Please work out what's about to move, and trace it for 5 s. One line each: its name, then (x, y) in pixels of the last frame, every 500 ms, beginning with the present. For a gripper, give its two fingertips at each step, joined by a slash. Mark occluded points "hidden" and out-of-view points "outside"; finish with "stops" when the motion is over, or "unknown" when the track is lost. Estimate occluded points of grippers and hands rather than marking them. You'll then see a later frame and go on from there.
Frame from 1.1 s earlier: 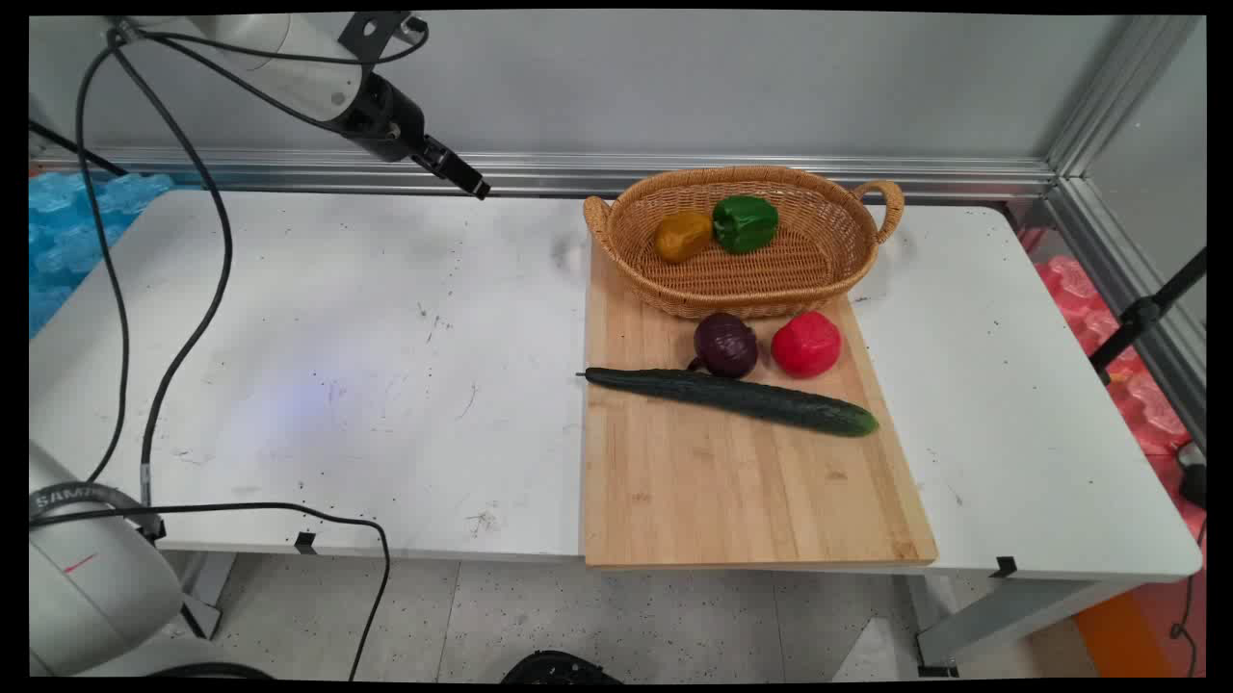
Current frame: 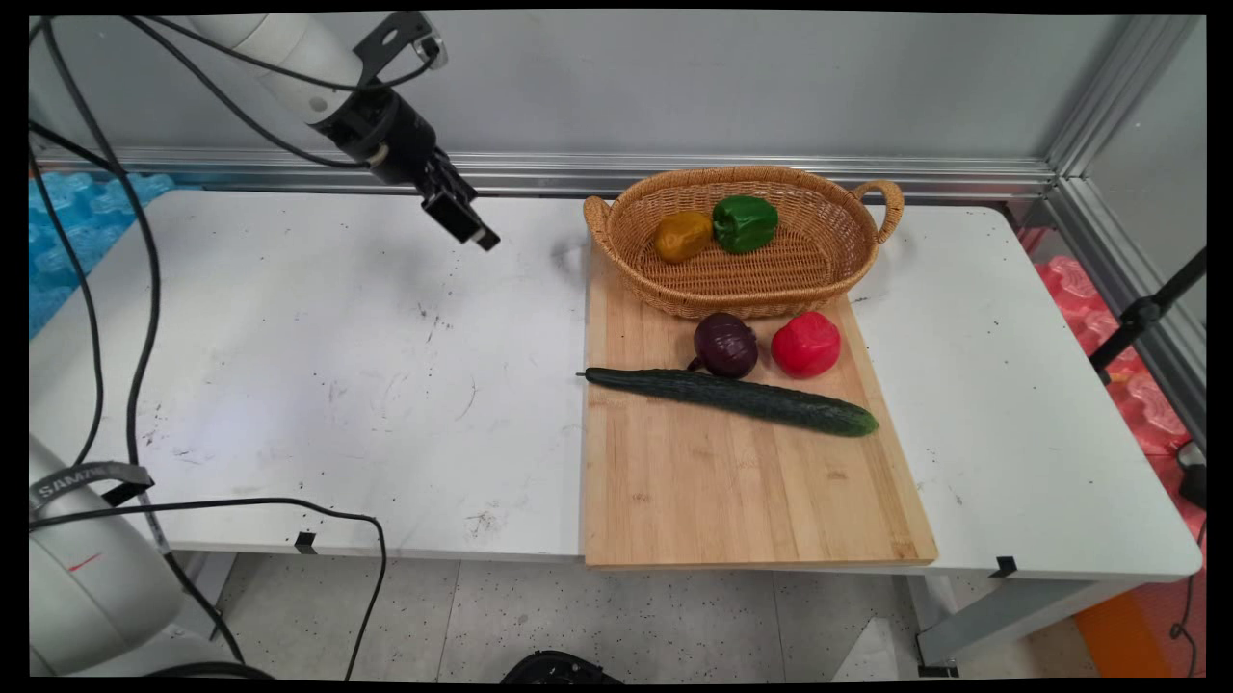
green cucumber: (738, 398) (738, 398) (738, 398) (738, 398) (738, 398) (738, 398) (738, 398) (738, 398) (738, 398) (735, 372) (733, 346)
robot gripper: (491, 244)/(472, 196) (517, 288)/(514, 232) (544, 331)/(557, 267) (608, 359)/(624, 289) (679, 387)/(693, 315) (732, 419)/(739, 351) (754, 434)/(757, 366) (770, 445)/(770, 378) (767, 439)/(769, 381) (765, 404)/(766, 356) (764, 370)/(764, 331)

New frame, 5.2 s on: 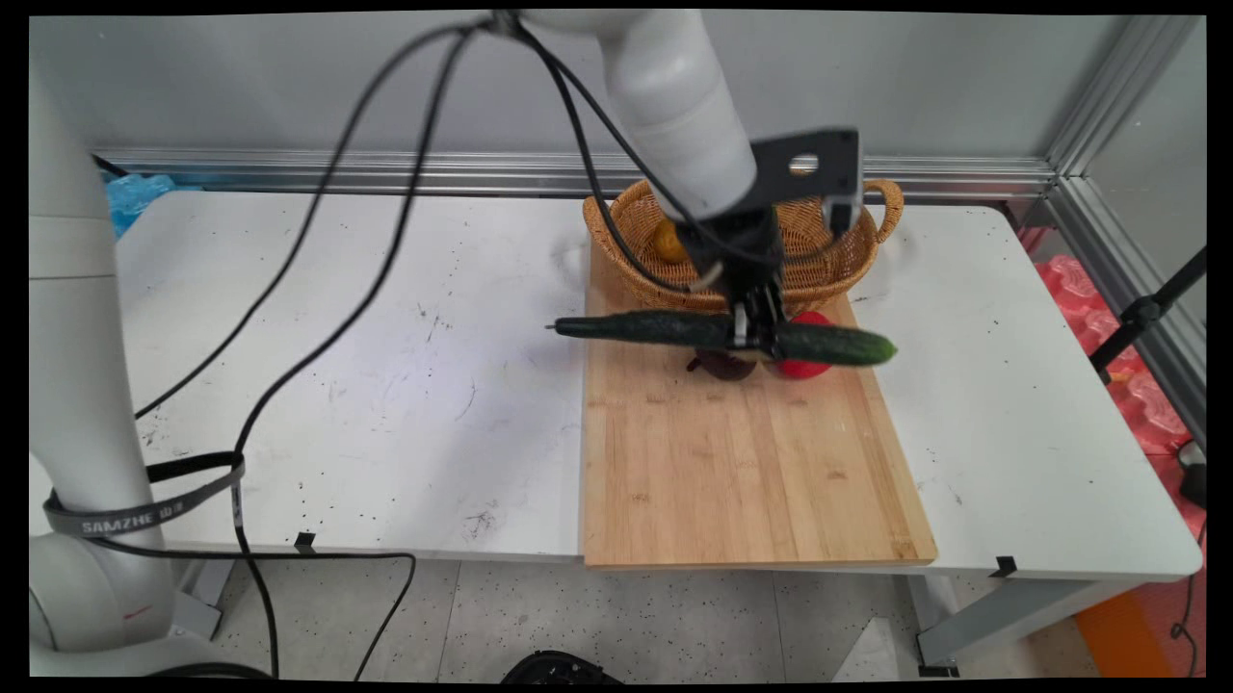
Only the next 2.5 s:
green cucumber: (732, 335) (739, 261) (774, 216) (807, 190) (797, 215) (787, 240)
robot gripper: (763, 356)/(763, 321) (782, 281)/(777, 246) (819, 230)/(811, 198) (848, 200)/(839, 171) (833, 226)/(825, 197) (818, 252)/(810, 223)

